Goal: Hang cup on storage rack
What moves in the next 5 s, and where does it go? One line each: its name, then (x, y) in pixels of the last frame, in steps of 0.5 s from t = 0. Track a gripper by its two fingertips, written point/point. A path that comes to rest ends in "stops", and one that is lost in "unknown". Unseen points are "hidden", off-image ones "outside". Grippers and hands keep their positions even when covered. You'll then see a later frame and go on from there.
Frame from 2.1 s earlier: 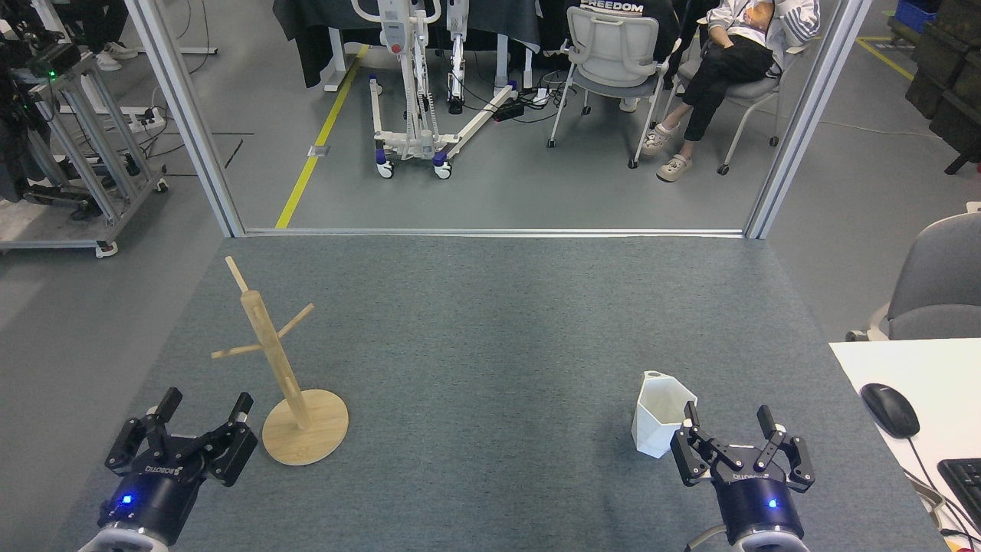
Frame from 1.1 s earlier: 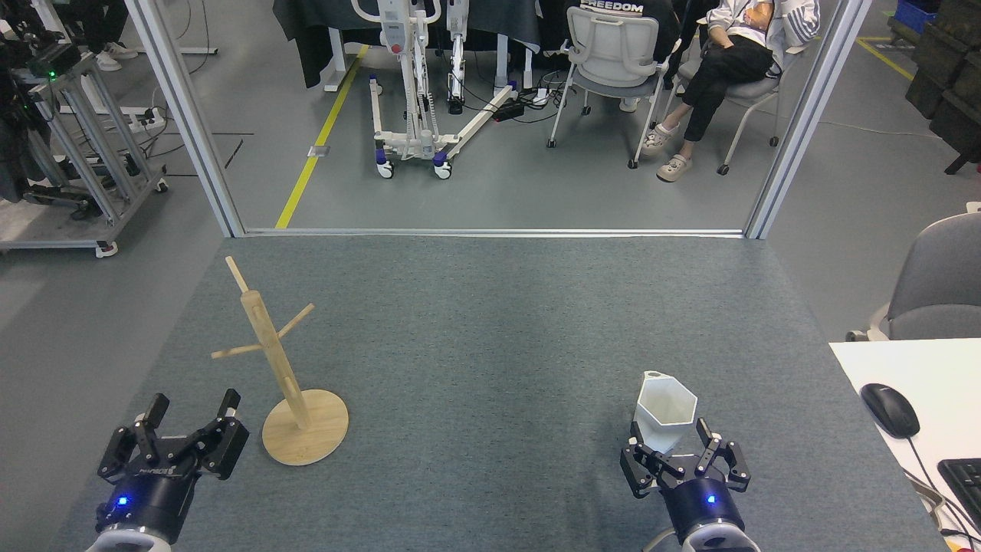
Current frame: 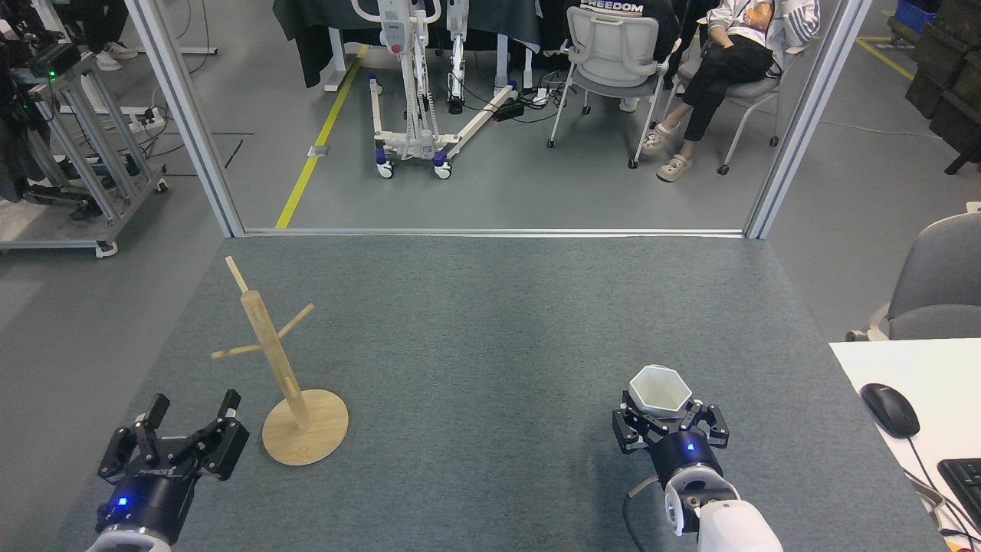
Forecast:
white hexagonal cup: (658, 400) (662, 373) (635, 321) (592, 274) (590, 248) (594, 244) (554, 240) (534, 248) (544, 252) stops
robot's left gripper: (168, 394)/(232, 390) (168, 395)/(232, 392) (169, 397)/(234, 394) (176, 404)/(241, 406) (238, 430)/(292, 448) (385, 385)/(440, 393) (460, 353)/(524, 368) (477, 320)/(540, 338) (473, 306)/(536, 324) (485, 302)/(549, 322) (495, 300)/(558, 323)
robot's right gripper: (679, 393)/(635, 395) (646, 379)/(646, 379) (630, 310)/(629, 310) (582, 255)/(581, 255) (595, 246)/(595, 246) (597, 239)/(596, 239) (554, 233)/(552, 234) (535, 243)/(531, 244) (547, 246)/(543, 246) stops

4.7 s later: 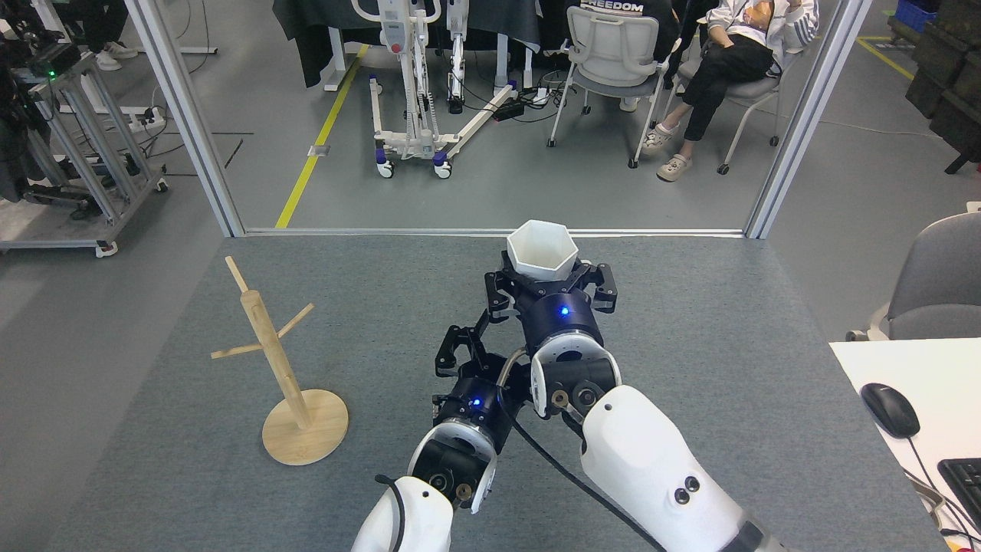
robot's left gripper: (494, 312)/(557, 334) (494, 291)/(557, 314) (495, 285)/(557, 309) (499, 281)/(559, 306) (504, 264)/(561, 291) (501, 271)/(559, 297) (515, 315)/(574, 342) (507, 303)/(567, 324) (498, 288)/(560, 306) (501, 272)/(564, 290) (499, 273)/(558, 288)

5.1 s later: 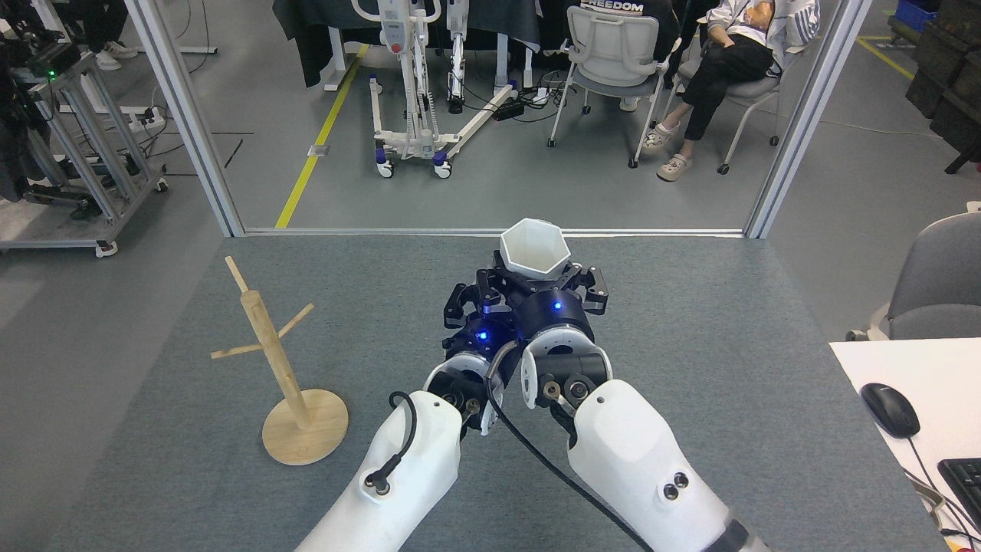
white hexagonal cup: (535, 256) (527, 255) (530, 255) (533, 255) (544, 253) (548, 253) (548, 258) (539, 284) (482, 298) (419, 321) (391, 382)
robot's left gripper: (499, 273)/(556, 288) (515, 269)/(542, 276) (535, 273)/(535, 273) (542, 273)/(542, 273) (554, 272)/(554, 272) (556, 269)/(556, 269) (555, 274)/(555, 274) (549, 292)/(549, 292) (497, 311)/(497, 311) (438, 316)/(438, 316) (407, 371)/(407, 371)
robot's right gripper: (535, 254)/(530, 254) (530, 254)/(520, 254) (558, 258)/(491, 259) (559, 263)/(492, 264) (578, 258)/(509, 261) (594, 273)/(523, 277) (605, 265)/(533, 272) (652, 199)/(573, 204) (766, 255)/(700, 253) (777, 365)/(714, 357) (762, 382)/(698, 377)

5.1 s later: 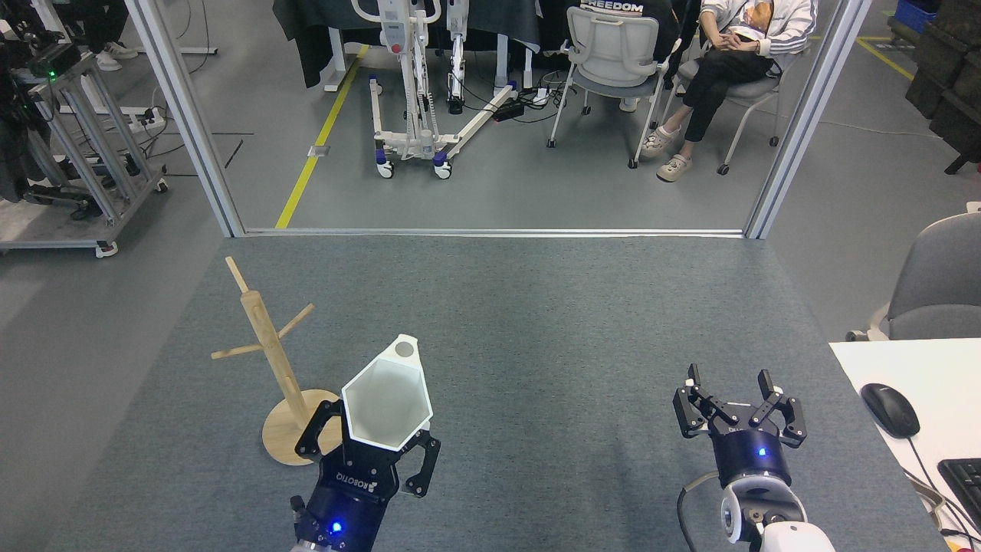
white hexagonal cup: (386, 397) (325, 433) (236, 439) (196, 424) (205, 390) (208, 378) (231, 381) (239, 384) (240, 389) (247, 394) (247, 394)
robot's left gripper: (399, 377)/(399, 377) (332, 407)/(332, 407) (238, 427)/(238, 427) (176, 426)/(176, 426) (196, 390)/(196, 390) (200, 380)/(200, 380) (221, 384)/(226, 383) (195, 385)/(271, 382) (197, 395)/(273, 393) (209, 437)/(282, 433) (243, 465)/(317, 464)
robot's right gripper: (762, 375)/(698, 370) (765, 359)/(698, 354) (766, 360)/(698, 356) (768, 366)/(700, 362) (784, 375)/(716, 369) (781, 377)/(713, 371) (781, 378)/(713, 371) (783, 379)/(714, 373) (784, 380)/(715, 373) stops

